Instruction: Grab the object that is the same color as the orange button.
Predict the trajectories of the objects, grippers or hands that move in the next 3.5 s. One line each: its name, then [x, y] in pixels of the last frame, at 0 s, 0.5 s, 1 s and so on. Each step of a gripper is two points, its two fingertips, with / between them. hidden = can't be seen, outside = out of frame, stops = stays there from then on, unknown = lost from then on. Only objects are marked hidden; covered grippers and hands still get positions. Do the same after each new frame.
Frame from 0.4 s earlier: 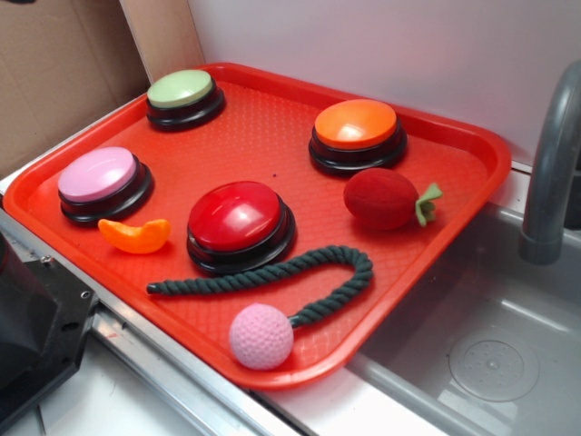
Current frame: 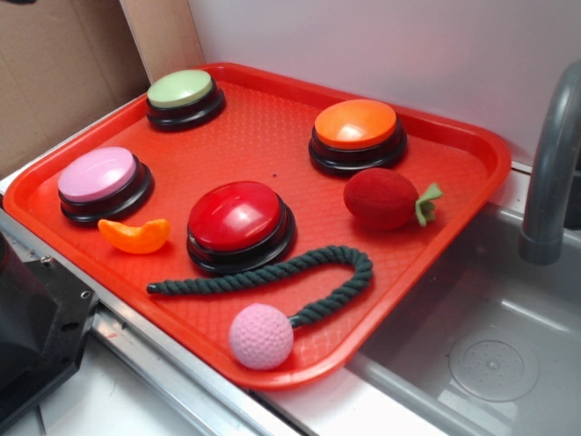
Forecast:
orange toy fruit slice: [134, 236] [134, 236] [134, 236] [134, 236] [134, 238] [133, 239] [111, 219] [96, 151]
robot's right gripper: outside/[28, 7] [56, 68]/[83, 103] [66, 151]/[75, 208] [123, 204]/[120, 263] [155, 218]/[150, 273] [166, 237]/[163, 267] [151, 233]/[150, 258] [125, 153]/[136, 170]

